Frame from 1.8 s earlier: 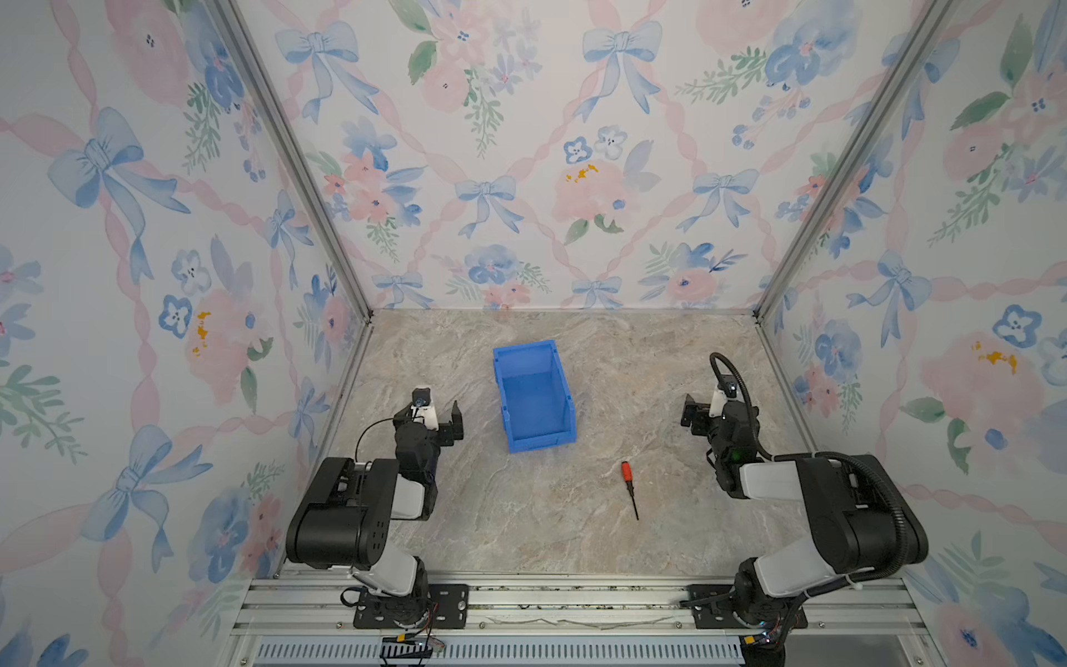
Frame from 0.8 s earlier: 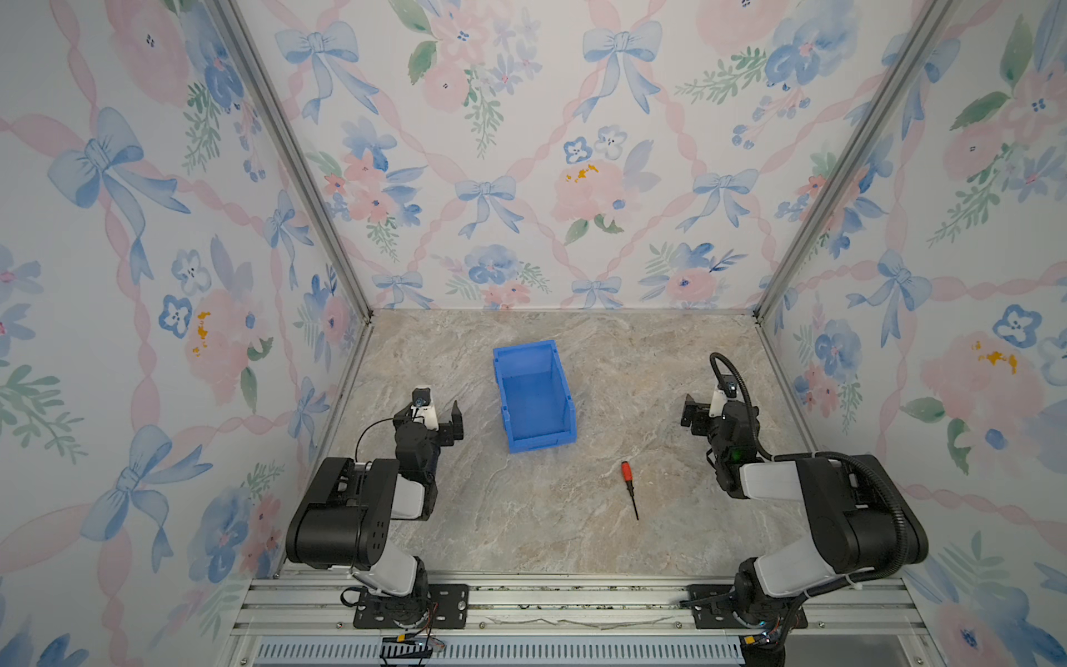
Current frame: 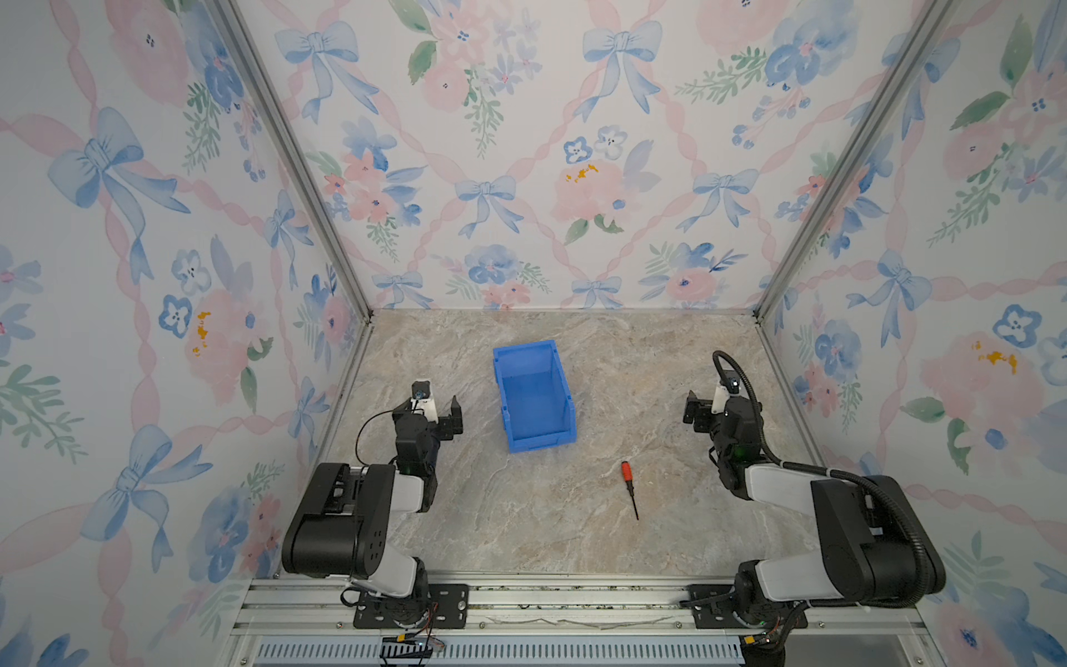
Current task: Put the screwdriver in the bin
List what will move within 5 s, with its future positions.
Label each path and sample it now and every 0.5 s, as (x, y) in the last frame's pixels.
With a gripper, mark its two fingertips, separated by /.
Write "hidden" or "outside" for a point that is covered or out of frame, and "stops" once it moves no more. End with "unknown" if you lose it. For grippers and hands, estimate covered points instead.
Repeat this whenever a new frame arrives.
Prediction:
red-handled screwdriver: (630, 487) (630, 487) (630, 487) (630, 487) (631, 487) (632, 487) (629, 478) (606, 431) (584, 397) (549, 382) (535, 390)
left gripper: (412, 399)/(455, 397) (420, 382)/(460, 382) (437, 390)/(473, 392) (455, 399)/(487, 401) (463, 404)/(492, 407) (464, 407)/(492, 411) (463, 409)/(491, 412) (458, 411)/(486, 414) stops
right gripper: (690, 394)/(732, 394) (672, 387)/(710, 387) (650, 420)/(682, 419) (629, 452)/(653, 451) (620, 470)/(640, 468) (621, 475)/(638, 474) (619, 466)/(631, 464) (597, 421)/(609, 419) (575, 387)/(587, 385) (542, 372)/(554, 370) (526, 380)/(538, 379)

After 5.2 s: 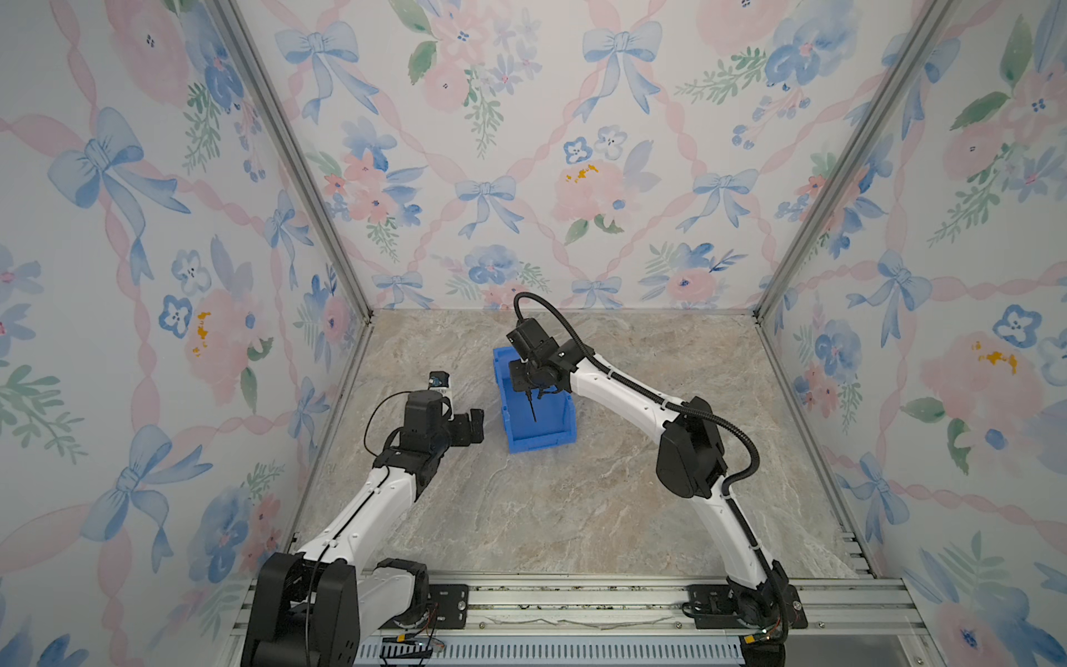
left gripper: (452, 410)/(480, 414) (448, 410)/(478, 414) (447, 409)/(477, 412) (445, 407)/(477, 410) (445, 407)/(477, 410) (440, 405)/(475, 405) (427, 404)/(465, 403) (425, 422)/(464, 421) (415, 432)/(458, 430) (411, 419)/(455, 417) (412, 403)/(457, 403)
right gripper: (520, 384)/(532, 382) (517, 397)/(528, 395) (517, 400)/(528, 399) (517, 400)/(528, 399) (515, 402)/(533, 400) (528, 397)/(550, 395) (583, 417)/(609, 414) (689, 421)/(720, 421) (705, 438)/(744, 438) (695, 433)/(735, 433) (687, 409)/(729, 409)

